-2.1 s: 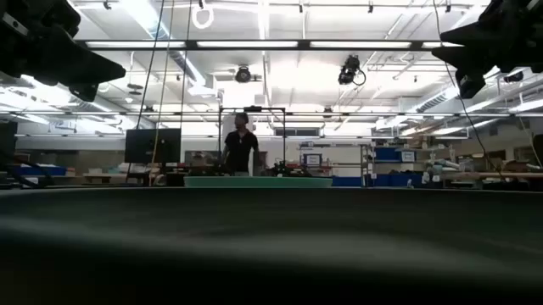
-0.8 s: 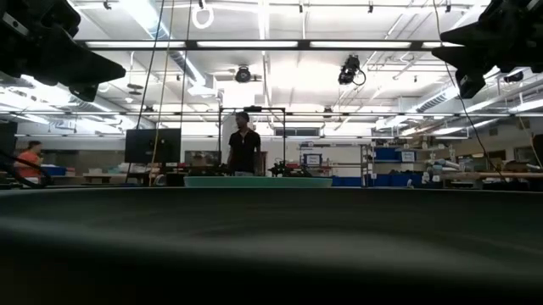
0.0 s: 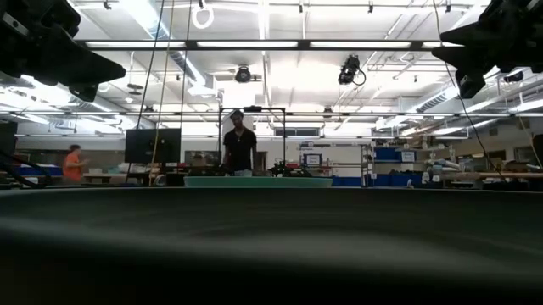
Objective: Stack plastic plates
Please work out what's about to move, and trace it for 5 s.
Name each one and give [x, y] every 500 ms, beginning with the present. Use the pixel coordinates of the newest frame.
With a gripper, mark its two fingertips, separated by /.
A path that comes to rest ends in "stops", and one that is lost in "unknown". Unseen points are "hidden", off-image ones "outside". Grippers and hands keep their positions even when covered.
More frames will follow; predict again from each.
robot's left gripper: [124, 72]/[121, 69] [127, 57]/[124, 54] [129, 39]/[126, 37] [129, 38]/[126, 34] [129, 32]/[126, 27] [130, 29]/[127, 24] [142, 33]/[138, 29] [133, 57]/[128, 53] [131, 72]/[123, 63] [143, 86]/[131, 76] [144, 95]/[133, 85]
robot's right gripper: [440, 39]/[431, 53] [440, 39]/[431, 53] [432, 41]/[425, 53] outside/[433, 4] [422, 16]/[419, 29] [390, 29]/[390, 40] [336, 23]/[338, 34] [277, 33]/[280, 44] [243, 58]/[247, 69] [266, 101]/[270, 119] [257, 108]/[263, 123]

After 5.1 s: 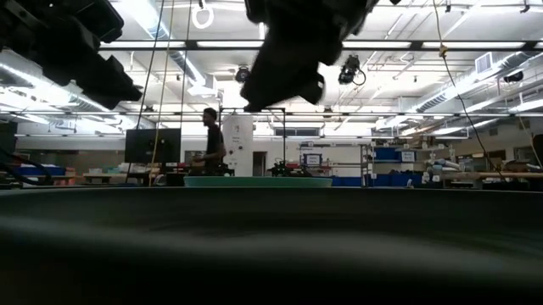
robot's left gripper: [136, 96]/[123, 84] [105, 94]/[85, 78] [105, 92]/[84, 78] [100, 86]/[78, 72] [115, 71]/[98, 55] [114, 73]/[98, 57] [117, 74]/[102, 58] [123, 75]/[110, 61] stops
robot's right gripper: [243, 97]/[247, 111] [211, 68]/[215, 83] [270, 144]/[271, 143] [287, 170]/[284, 165] [305, 192]/[300, 186] [298, 164]/[297, 163] [308, 171]/[314, 172] [295, 174]/[301, 176] [297, 189]/[304, 191] [292, 187]/[298, 189] [301, 190]/[304, 191]

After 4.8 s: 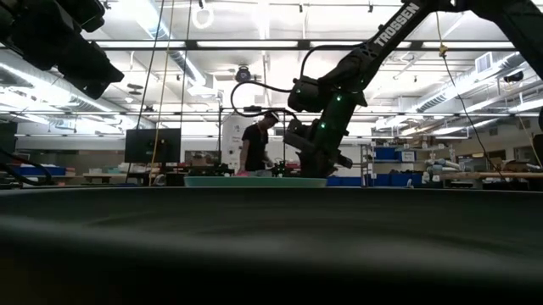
opaque mint green plate: [255, 189] [254, 189] [243, 171] [216, 138] [180, 114] [136, 91] [100, 109] [78, 130] [60, 150] [41, 170] [39, 179]
robot's left gripper: [122, 76]/[108, 62] [122, 76]/[108, 62] [120, 80]/[107, 66] [119, 80]/[105, 67] [94, 80]/[73, 63] [60, 25]/outside [67, 27]/[34, 0] [67, 27]/[33, 0] [66, 35]/[32, 10] stops
robot's right gripper: [300, 190]/[305, 191] [298, 187]/[298, 187] [284, 162]/[284, 163] [263, 145]/[263, 146] [246, 137]/[247, 137] [236, 130]/[237, 131] [222, 130]/[223, 130] [151, 146]/[153, 147] [135, 167]/[138, 168] [129, 164]/[132, 166] [117, 154]/[130, 164]

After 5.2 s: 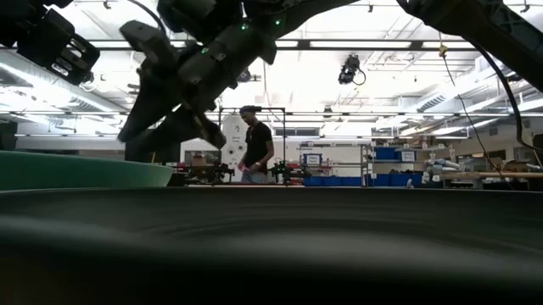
robot's left gripper: [65, 37]/[32, 12] [60, 58]/[29, 35] [59, 64]/[29, 41] [58, 71]/[29, 49] [58, 71]/[29, 49] [92, 74]/[77, 54] [116, 77]/[108, 61] [117, 82]/[111, 65] [117, 96]/[110, 82] [121, 90]/[113, 76] [122, 91]/[114, 77]
robot's right gripper: [122, 137]/[137, 152] [177, 117]/[187, 126] [184, 117]/[191, 121] [212, 90]/[210, 103] [266, 131]/[260, 143] [322, 154]/[313, 159] [365, 147]/[355, 153] [392, 154]/[374, 161] [413, 150]/[395, 155] [410, 132]/[395, 150] [391, 182]/[385, 197]

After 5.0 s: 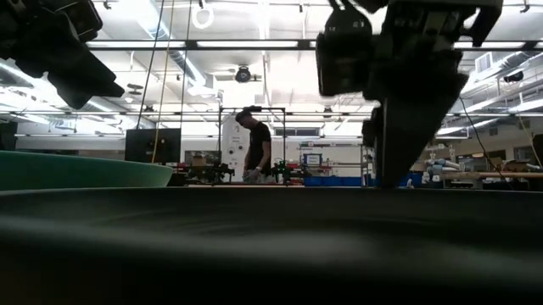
dark gray plate: [280, 258] [280, 262] [303, 258] [328, 253] [332, 201] [327, 117] [259, 49] [186, 38] [119, 46] [76, 125] [75, 124]
robot's left gripper: [122, 91]/[114, 77] [122, 91]/[114, 77] [122, 90]/[115, 76] [122, 90]/[114, 77] [121, 91]/[114, 77] [121, 89]/[113, 74] [130, 50]/[119, 30] [131, 36]/[122, 16] [88, 26]/[70, 3] [81, 74]/[79, 57] [89, 115]/[94, 105]
robot's right gripper: [391, 182]/[385, 197] [377, 179]/[374, 195] [377, 215]/[373, 224] [354, 215]/[355, 221] [345, 210]/[345, 211] [330, 164]/[330, 166] [291, 120]/[292, 123] [255, 84]/[256, 86] [186, 87]/[187, 89] [170, 124]/[172, 125] [176, 119]/[177, 120]

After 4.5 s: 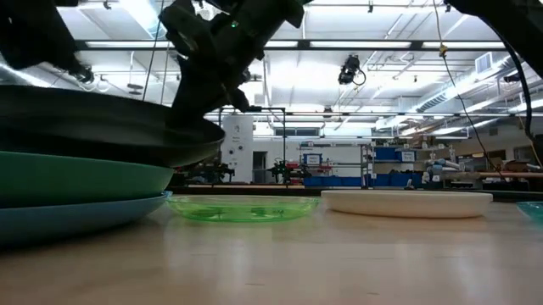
dark gray plate: [76, 125] [75, 124] [73, 122] [59, 123] [26, 128] [0, 151] [0, 167] hidden hidden hidden hidden
robot's left gripper: [81, 74]/[79, 57] [89, 115]/[94, 105] [83, 116]/[85, 111] [76, 116]/[77, 114] outside outside outside [54, 129]/[47, 125] [60, 127]/[55, 121] [57, 126]/[52, 119] [38, 129]/[29, 121]
robot's right gripper: [170, 124]/[172, 125] [176, 119]/[177, 120] [172, 117]/[174, 118] [164, 90]/[175, 102] [214, 84]/[223, 100] [256, 135]/[261, 143] [265, 148]/[269, 152] [318, 179]/[318, 175] [355, 175]/[357, 173] [378, 190]/[380, 188] [381, 194]/[382, 193]

